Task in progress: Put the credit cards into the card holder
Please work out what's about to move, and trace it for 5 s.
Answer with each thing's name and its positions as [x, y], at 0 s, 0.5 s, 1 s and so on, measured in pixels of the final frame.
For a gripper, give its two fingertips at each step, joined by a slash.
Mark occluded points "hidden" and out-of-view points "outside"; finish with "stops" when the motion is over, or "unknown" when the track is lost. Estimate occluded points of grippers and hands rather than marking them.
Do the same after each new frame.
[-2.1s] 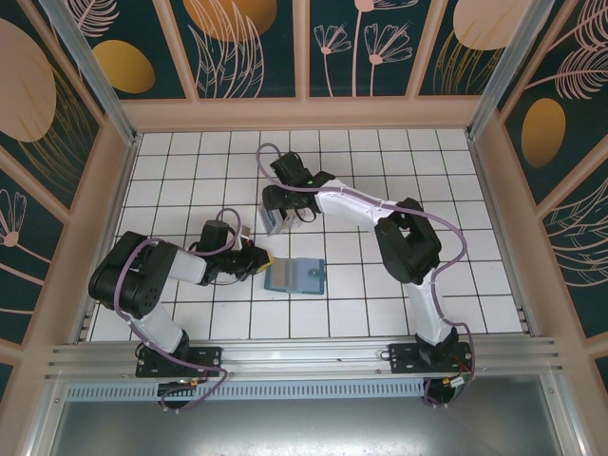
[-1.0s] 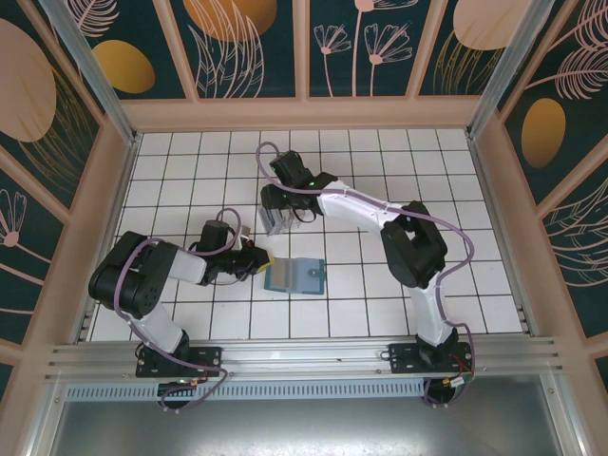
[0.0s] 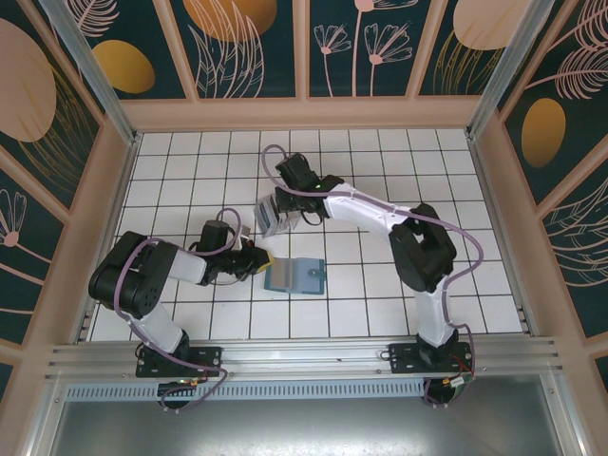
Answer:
gold credit card with black stripe: hidden [303, 237] [306, 267] [306, 279] [307, 278] [306, 278] [305, 277] [305, 275] [304, 274] [303, 273] [298, 275]
robot's right gripper: [285, 198]/[286, 198] [306, 237]/[306, 237] [308, 265]/[309, 265] [309, 274]/[309, 274] [310, 274]/[311, 275] [310, 272]/[310, 272] [308, 273]/[309, 273] [308, 270]/[309, 271] [308, 272]/[309, 272] [306, 268]/[306, 268] [302, 271]/[302, 271]

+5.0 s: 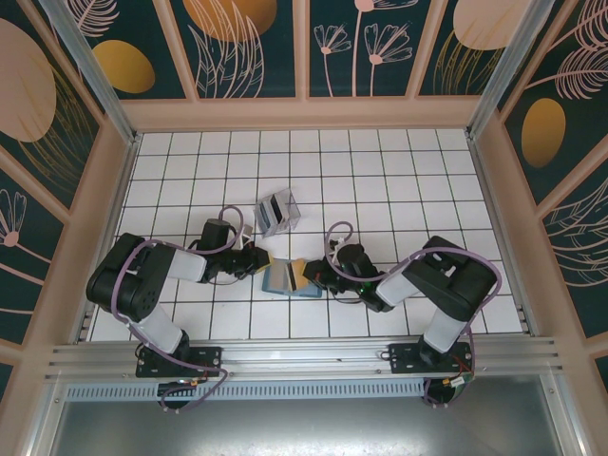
gold credit card with black stripe: [298, 275] [296, 273] [295, 273] [294, 274] [288, 275] [285, 275] [279, 274] stops
robot's left gripper: [271, 262]/[272, 261] [271, 263]/[271, 262] [271, 263]/[271, 262] [271, 263]/[271, 263] [271, 263]/[271, 263] [270, 263]/[271, 262] [270, 263]/[271, 262] [268, 262]/[273, 258] [261, 272]/[267, 267] stops
robot's right gripper: [302, 270]/[302, 271] [300, 269]/[300, 269] [296, 267]/[299, 270] [300, 272]/[303, 274] [296, 274]/[296, 274] [293, 274]/[295, 276] [290, 276]/[291, 276] [280, 274]/[285, 276] [293, 270]/[304, 274] [298, 268]/[318, 268] [301, 274]/[322, 271]

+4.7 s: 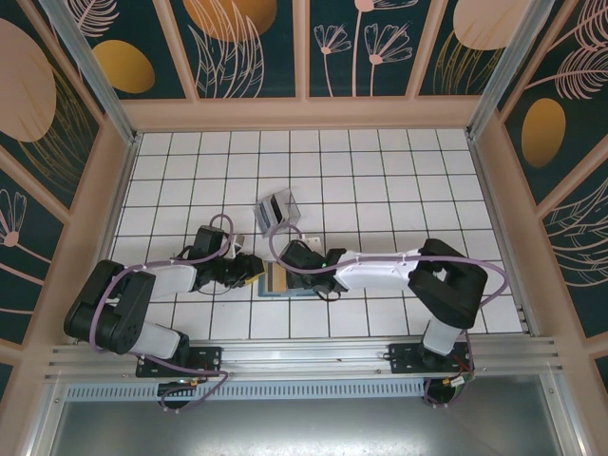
blue card holder: [289, 279] [292, 279] [293, 278] [285, 278] [277, 275] stops
robot's left gripper: [261, 274]/[266, 270] [261, 275]/[266, 270] [261, 274]/[269, 268] [263, 273]/[269, 268] [267, 254]/[272, 250] [277, 266]/[279, 264] [278, 266]/[280, 265] stops
robot's right gripper: [296, 274]/[316, 272] [309, 275]/[326, 273] [328, 274]/[335, 275] [313, 276]/[317, 276] [296, 273]/[300, 274] [295, 267]/[304, 270] [301, 271]/[307, 272] [300, 267]/[304, 268] [302, 268]/[302, 268] [286, 269]/[287, 269] [287, 269]/[287, 269]

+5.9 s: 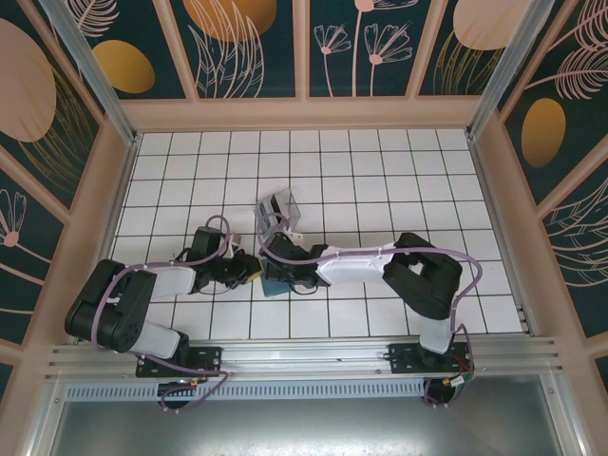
robot's right gripper: [278, 268]/[278, 268] [277, 269]/[278, 269] [274, 271]/[275, 271] [274, 275]/[274, 274] [271, 274]/[272, 274] [264, 273]/[272, 268] [278, 272]/[289, 270] [275, 274]/[288, 272] [279, 275]/[285, 274] [277, 273]/[286, 271] [275, 278]/[286, 276]

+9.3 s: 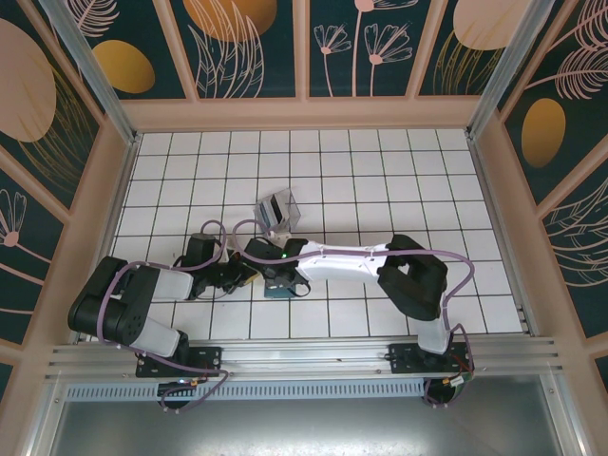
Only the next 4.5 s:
robot's left gripper: [259, 272]/[260, 272] [259, 272]/[260, 272] [259, 272]/[260, 272] [259, 272]/[260, 272] [255, 272]/[257, 270] [229, 235]/[245, 226] [166, 213]/[202, 205] [166, 232]/[202, 229] [165, 218]/[200, 214] [162, 206]/[197, 202]
robot's right gripper: [283, 273]/[285, 273] [282, 273]/[283, 272] [281, 275]/[283, 274] [280, 275]/[281, 275] [280, 275]/[281, 275] [284, 230]/[309, 229] [389, 192]/[425, 201] [413, 217]/[446, 224] [416, 212]/[447, 219] [416, 203]/[448, 210]

